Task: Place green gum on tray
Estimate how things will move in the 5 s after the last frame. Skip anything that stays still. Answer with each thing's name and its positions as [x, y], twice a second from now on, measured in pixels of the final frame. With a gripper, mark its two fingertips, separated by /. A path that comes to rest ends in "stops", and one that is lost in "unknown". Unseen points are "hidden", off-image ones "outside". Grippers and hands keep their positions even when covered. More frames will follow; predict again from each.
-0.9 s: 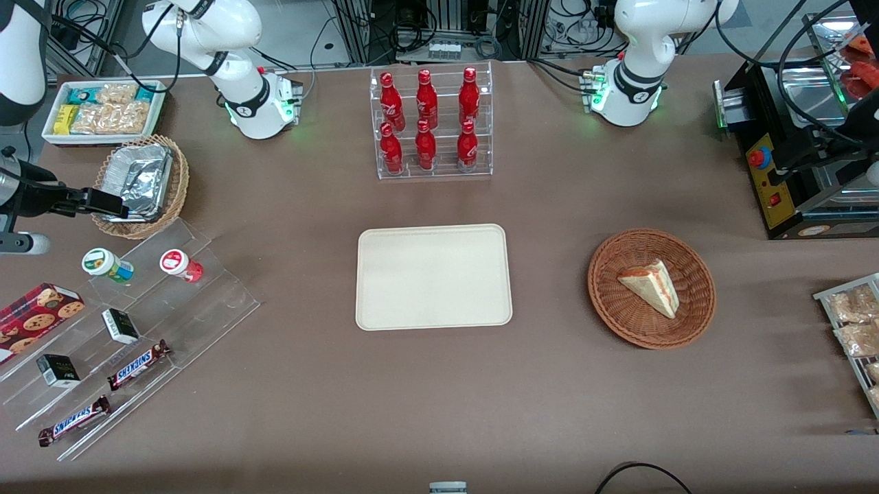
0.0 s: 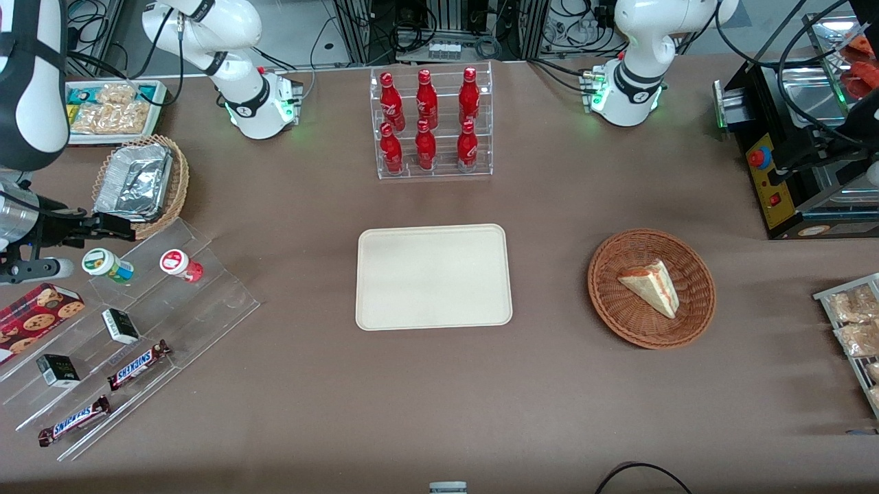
green gum container: [107, 265] [107, 265] [107, 265] [107, 265] [107, 265] [107, 265] [99, 266] [173, 270] [266, 275] [328, 277] [382, 279]
gripper: [85, 243]/[132, 237] [63, 262]/[107, 241] [57, 272]/[97, 244] [67, 276]/[106, 248] [75, 278]/[113, 251] [90, 273]/[113, 257] [78, 272]/[102, 254] [141, 280]/[166, 265] [246, 276]/[271, 266] [338, 286]/[362, 281] [394, 287]/[418, 286]

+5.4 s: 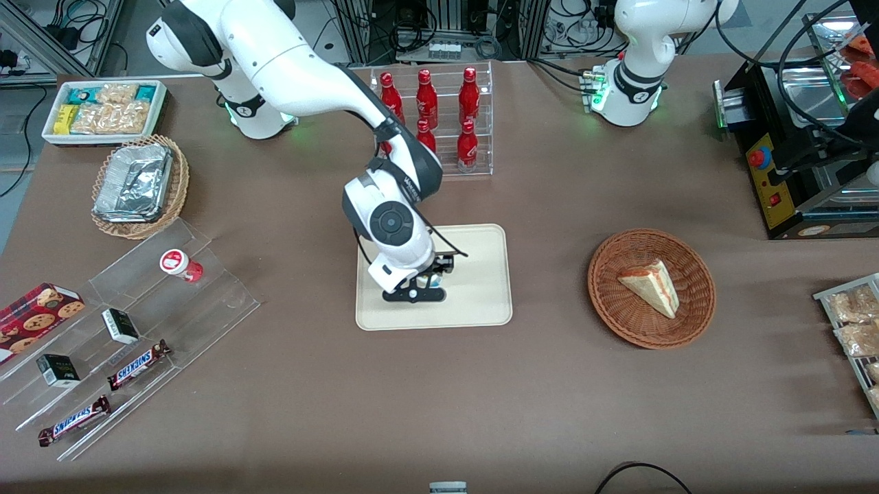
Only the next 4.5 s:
gripper: [417, 273]/[440, 272] [422, 268]/[444, 267] [417, 273]/[439, 272] [416, 275]/[439, 274] [409, 275]/[445, 273] [409, 275]/[445, 274] [396, 257]/[435, 254] [354, 242]/[396, 236] [289, 238]/[335, 230] [206, 260]/[250, 246]

